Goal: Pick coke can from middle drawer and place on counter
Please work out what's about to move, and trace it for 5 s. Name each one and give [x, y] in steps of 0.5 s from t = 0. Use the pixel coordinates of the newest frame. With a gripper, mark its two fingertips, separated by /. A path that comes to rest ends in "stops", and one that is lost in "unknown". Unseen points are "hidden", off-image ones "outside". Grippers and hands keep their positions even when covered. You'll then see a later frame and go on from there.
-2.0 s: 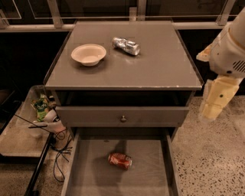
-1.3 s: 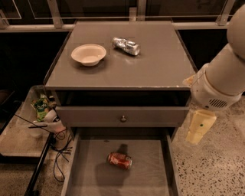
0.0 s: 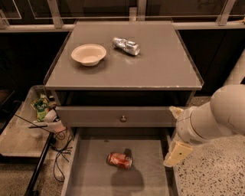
robot gripper with yellow fingers: [170, 108]/[166, 165] [164, 114]/[160, 168] [155, 124]/[151, 174] [152, 132]/[147, 179] [145, 138]/[140, 183] [140, 143]/[133, 184] [138, 142]/[131, 183] [134, 141]/[127, 180] [130, 142]/[123, 180] [126, 145]/[119, 182] [122, 148]/[115, 184]

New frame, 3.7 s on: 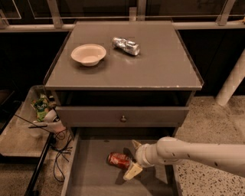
red coke can: [120, 161] [120, 161] [120, 161] [119, 161] [118, 163] [116, 164] [118, 161] [128, 153] [137, 148] [143, 140] [149, 127]
robot gripper with yellow fingers: [132, 140]/[125, 178] [129, 143]/[121, 180] [125, 146]/[117, 182] [122, 149]/[115, 182] [120, 152]/[114, 178] [117, 156]/[114, 174] [119, 153]/[116, 168] [129, 145]/[126, 160] [137, 140]/[135, 155] [143, 132]/[141, 148] [149, 119]/[147, 136]

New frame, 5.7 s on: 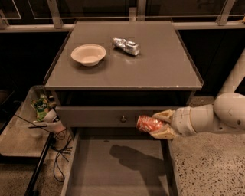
red coke can: [152, 125] [165, 106] [178, 80] [175, 76] [171, 63] [163, 51] [155, 46] [152, 51] [148, 56] [149, 57] [148, 59]
robot gripper with yellow fingers: [152, 116]/[150, 134] [166, 96]/[163, 116] [179, 69]/[175, 90] [176, 65]/[172, 87] [172, 52]/[168, 74] [165, 40]/[160, 61] [157, 37]/[153, 55] [154, 42]/[150, 58] [150, 47]/[146, 62] [151, 48]/[147, 63] [150, 50]/[146, 65]

